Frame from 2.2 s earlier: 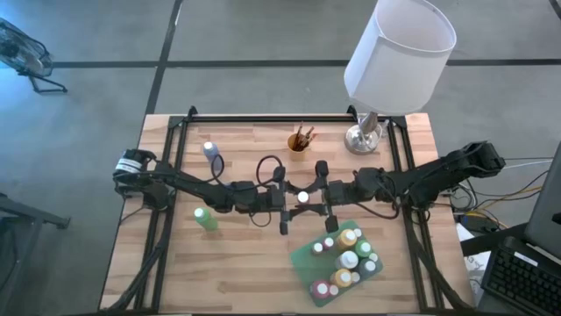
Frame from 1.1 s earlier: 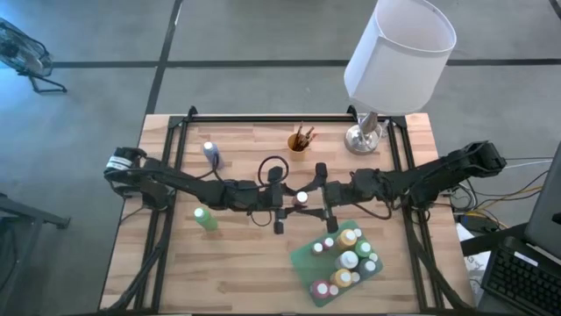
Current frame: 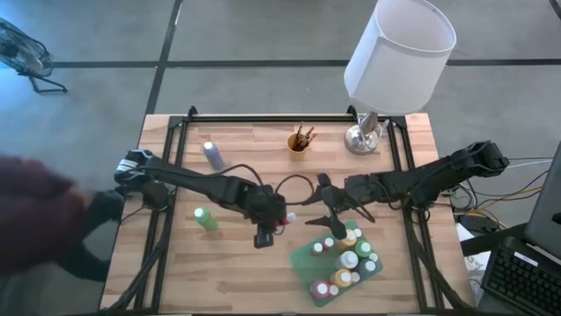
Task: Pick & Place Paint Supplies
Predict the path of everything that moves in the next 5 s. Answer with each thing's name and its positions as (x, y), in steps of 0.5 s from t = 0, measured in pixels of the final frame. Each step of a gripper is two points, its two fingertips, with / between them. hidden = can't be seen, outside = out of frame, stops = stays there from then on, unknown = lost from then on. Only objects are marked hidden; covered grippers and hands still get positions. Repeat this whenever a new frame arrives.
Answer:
small magenta paint bottle: (282, 220) (290, 214) (293, 205) (293, 206) (293, 207) (294, 208) (301, 220) (306, 232) (304, 244) (303, 252) (303, 253)
robot's left gripper: (275, 221)/(276, 230) (285, 215)/(285, 224) (289, 205)/(289, 214) (289, 206)/(289, 215) (289, 207)/(289, 216) (288, 202)/(288, 217) (273, 174)/(277, 190) (264, 174)/(268, 189) (258, 176)/(262, 190) stops
robot's right gripper: (305, 222)/(301, 206) (305, 223)/(302, 208) (303, 218)/(301, 201) (302, 214)/(301, 203) (302, 211)/(301, 204) (302, 211)/(301, 204) (313, 213)/(311, 206) (310, 235)/(309, 227) (305, 250)/(304, 243) (310, 256)/(309, 249) (308, 259)/(307, 252)

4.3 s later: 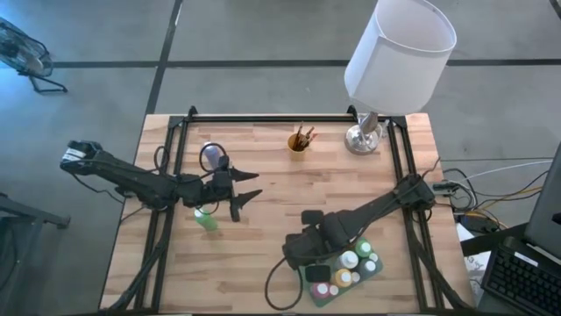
robot's left gripper: (259, 175)/(262, 190) (259, 175)/(262, 190) (259, 175)/(262, 190) (259, 175)/(262, 190) (259, 175)/(262, 190) (259, 176)/(262, 190) (259, 176)/(262, 191) (259, 176)/(262, 191) (259, 176)/(262, 191) (257, 176)/(261, 191) (218, 150)/(228, 162)
robot's right gripper: (309, 253)/(308, 246) (308, 259)/(308, 251) (307, 260)/(307, 253) (304, 258)/(304, 251) (304, 255)/(304, 248) (303, 254)/(305, 248) (304, 254)/(306, 247) (304, 256)/(307, 245) (304, 257)/(308, 242) (303, 232)/(305, 215) (304, 195)/(306, 181)

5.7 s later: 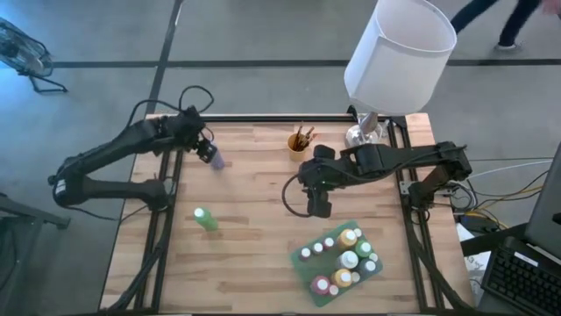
lavender blue paint bottle: (214, 156) (214, 156) (214, 156) (214, 156) (214, 156) (214, 156) (214, 157) (214, 158) (227, 161) (249, 185) (261, 198)
robot's left gripper: (198, 135)/(208, 143) (205, 141)/(215, 148) (206, 143)/(216, 151) (204, 142)/(214, 150) (205, 142)/(212, 147) (206, 143)/(212, 148) (204, 144)/(211, 150) (206, 145)/(211, 149) (216, 146)/(221, 150) (239, 168)/(240, 174) (252, 182)/(252, 189)
robot's right gripper: (303, 190)/(305, 179) (303, 191)/(304, 178) (304, 191)/(305, 178) (306, 192)/(307, 182) (306, 191)/(306, 183) (306, 190)/(306, 184) (306, 190)/(306, 184) (306, 192)/(307, 183) (302, 194)/(303, 183) (304, 206)/(305, 198) (301, 213)/(302, 205)

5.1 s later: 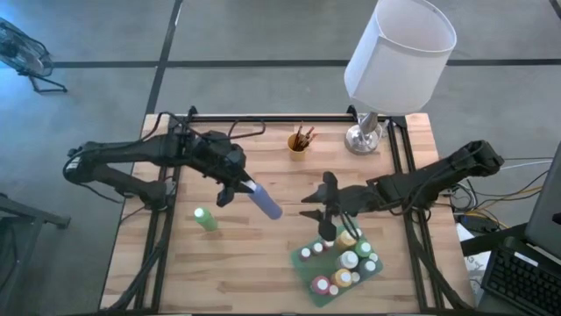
lavender blue paint bottle: (264, 200) (276, 199) (286, 202) (289, 203) (290, 202) (290, 201) (290, 200) (290, 199) (292, 197) stops
robot's left gripper: (254, 183)/(253, 190) (266, 183)/(266, 190) (281, 189)/(279, 197) (285, 188)/(283, 196) (285, 188)/(283, 196) (288, 188)/(285, 196) (288, 188)/(286, 196) (288, 187)/(286, 197) (275, 172)/(274, 184) (275, 183)/(274, 194) (285, 186)/(283, 207)
robot's right gripper: (300, 213)/(301, 203) (297, 213)/(299, 195) (290, 209)/(293, 187) (283, 205)/(286, 184) (279, 203)/(282, 185) (278, 201)/(280, 187) (278, 201)/(280, 188) (279, 201)/(280, 188) (281, 201)/(282, 187) (287, 204)/(287, 190) (286, 203)/(286, 188)

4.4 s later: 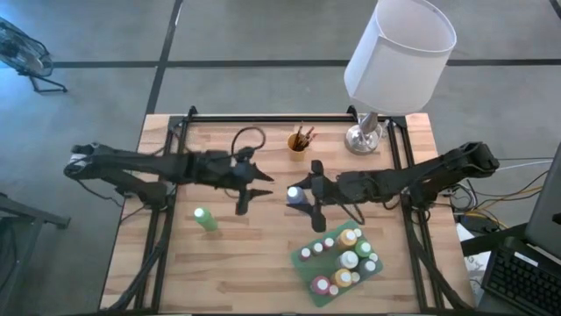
robot's left gripper: (273, 179)/(272, 191) (279, 187)/(277, 206) (303, 190)/(300, 211) (305, 189)/(302, 210) (306, 193)/(302, 214) (306, 194)/(302, 214) (305, 196)/(303, 211) (305, 197)/(302, 212) (299, 200)/(296, 214) (286, 200)/(285, 213) (283, 200)/(282, 213)
robot's right gripper: (286, 202)/(287, 188) (287, 203)/(286, 188) (287, 204)/(286, 188) (287, 203)/(287, 187) (286, 201)/(286, 185) (286, 201)/(286, 184) (286, 201)/(286, 185) (286, 203)/(286, 186) (303, 208)/(301, 186) (306, 212)/(306, 191) (303, 208)/(304, 190)

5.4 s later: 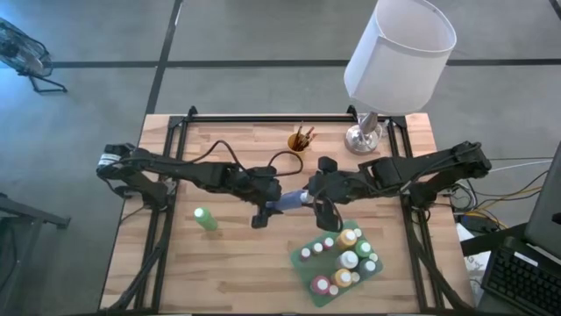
lavender blue paint bottle: (288, 201) (288, 201) (288, 201) (288, 201) (288, 201) (288, 202) (291, 199) (303, 206) (323, 223) (329, 237) (330, 250)
robot's left gripper: (285, 199)/(283, 212) (285, 199)/(283, 212) (285, 199)/(283, 212) (284, 199)/(283, 212) (284, 199)/(283, 212) (284, 199)/(283, 212) (275, 190)/(273, 210) (267, 176)/(268, 197) (268, 173)/(270, 194) stops
robot's right gripper: (303, 204)/(304, 190) (302, 201)/(302, 192) (302, 203)/(302, 193) (303, 202)/(303, 194) (303, 202)/(304, 194) (303, 202)/(304, 194) (304, 200)/(304, 193) (316, 204)/(316, 196) (338, 221)/(338, 213) (345, 250)/(345, 242) (343, 260)/(342, 252)

